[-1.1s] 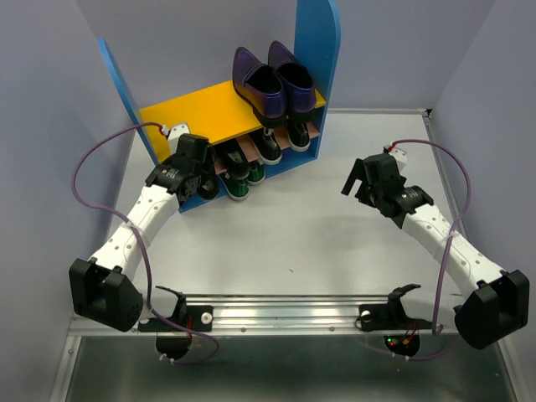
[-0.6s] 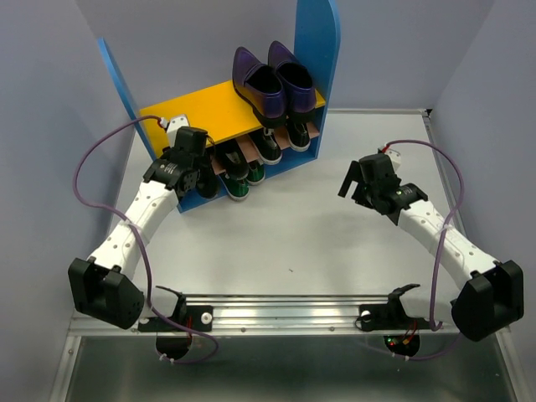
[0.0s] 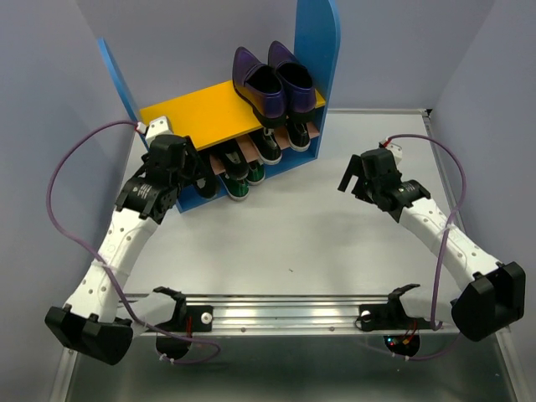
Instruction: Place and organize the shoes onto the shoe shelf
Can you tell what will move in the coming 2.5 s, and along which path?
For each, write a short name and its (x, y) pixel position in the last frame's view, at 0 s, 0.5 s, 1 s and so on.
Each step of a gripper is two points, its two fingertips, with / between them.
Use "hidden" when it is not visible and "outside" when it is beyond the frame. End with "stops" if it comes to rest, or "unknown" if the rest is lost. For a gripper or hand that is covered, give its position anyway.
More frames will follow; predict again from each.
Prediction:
robot's left gripper: (177, 174)/(199, 165) (190, 193)/(197, 190) (214, 209)/(214, 209) (202, 195)/(202, 195) (192, 174)/(192, 174) (200, 181)/(200, 181)

